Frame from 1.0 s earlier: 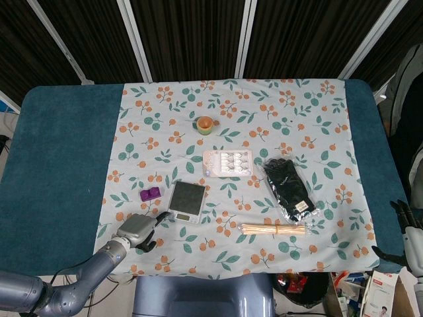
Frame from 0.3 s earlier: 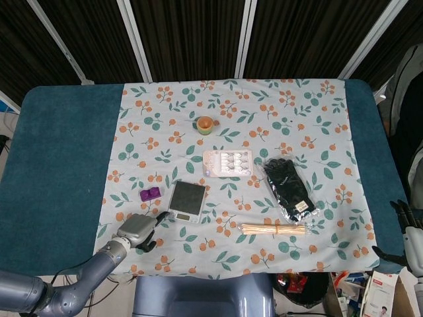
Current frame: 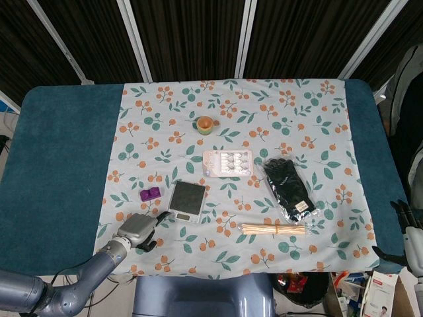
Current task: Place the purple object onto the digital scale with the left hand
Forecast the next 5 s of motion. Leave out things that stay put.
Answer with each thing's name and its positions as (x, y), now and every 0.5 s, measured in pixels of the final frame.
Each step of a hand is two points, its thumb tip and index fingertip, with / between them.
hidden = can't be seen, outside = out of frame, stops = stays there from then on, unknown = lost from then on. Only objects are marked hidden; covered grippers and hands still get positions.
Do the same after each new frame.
left robot hand: (155, 242)/(170, 213) (155, 242)/(170, 213) (155, 242)/(171, 213) (154, 242)/(171, 213) (155, 242)/(171, 212) (165, 229)/(173, 197) (149, 201)/(152, 165) (145, 201)/(149, 166) (147, 204)/(152, 172) (149, 203)/(153, 178) (150, 202)/(154, 182)

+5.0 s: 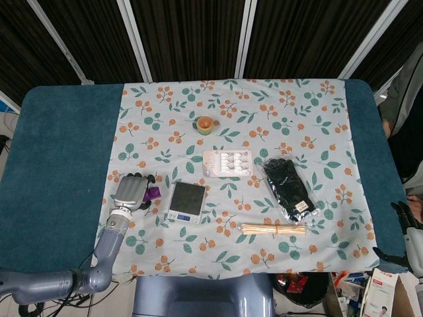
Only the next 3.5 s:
purple toy block: (150, 194) (154, 194) (162, 191) (178, 193) (185, 197) stops
left robot hand: (150, 202)/(154, 182) (154, 201)/(155, 187) (162, 199)/(163, 185) (175, 202)/(181, 186) (180, 207)/(192, 183) (167, 210)/(183, 173) (121, 217)/(126, 176) (75, 228)/(71, 186)
right robot hand: (373, 248)/(391, 203) (373, 248)/(391, 203) (372, 248)/(390, 203) (372, 248)/(390, 203) (373, 248)/(391, 203) (373, 248)/(392, 203) (373, 245)/(391, 199) (371, 241)/(388, 194)

